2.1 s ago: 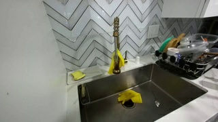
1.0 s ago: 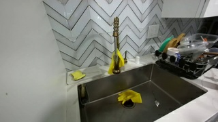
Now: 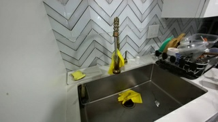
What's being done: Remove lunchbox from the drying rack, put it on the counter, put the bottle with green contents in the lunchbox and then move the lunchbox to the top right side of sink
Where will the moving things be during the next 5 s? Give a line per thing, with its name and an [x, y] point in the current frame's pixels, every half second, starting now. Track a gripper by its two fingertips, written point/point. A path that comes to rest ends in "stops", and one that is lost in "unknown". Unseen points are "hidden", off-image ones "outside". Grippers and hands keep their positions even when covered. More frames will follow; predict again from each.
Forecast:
clear plastic lunchbox: [199, 41] [199, 41] [199, 41] [198, 41] [197, 39] [208, 35] hidden hidden hidden hidden hidden
gripper: outside outside outside/[217, 35] [215, 44]/[207, 40] [211, 42]/[210, 41] outside outside outside outside outside outside

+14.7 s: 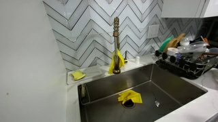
clear plastic lunchbox: hidden hidden hidden hidden hidden hidden hidden hidden hidden [211, 38] [194, 44]
bottle with green liquid: hidden hidden hidden hidden hidden hidden hidden hidden hidden [213, 39] [191, 40]
gripper: outside outside outside outside outside outside outside outside outside outside [209, 49]/[208, 49]

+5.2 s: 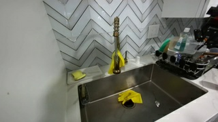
clear plastic lunchbox: [187, 46] [184, 46] [176, 46] [157, 50] [152, 51] [151, 53] [150, 54] [149, 56] [148, 56] [148, 57] [147, 57]
bottle with green liquid: [182, 40] [182, 41] [179, 44] [160, 49] [154, 50] [153, 52] [151, 54] [150, 55] [149, 56] stops
gripper: [197, 51]/[196, 50] [196, 51]/[195, 50] [190, 52]/[189, 51] [166, 56]/[165, 56] [160, 56]/[159, 56] [153, 58]/[152, 58] [152, 60]/[151, 59] [151, 60]/[150, 60] [150, 61]/[150, 60] [149, 61]/[149, 61] [148, 61]/[146, 60]

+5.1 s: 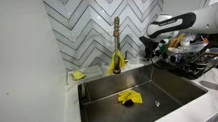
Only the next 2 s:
gripper: [148, 61]/[146, 58] [149, 56]/[144, 50] [158, 47]/[148, 43] [168, 41]/[154, 40] [167, 37]/[153, 36]

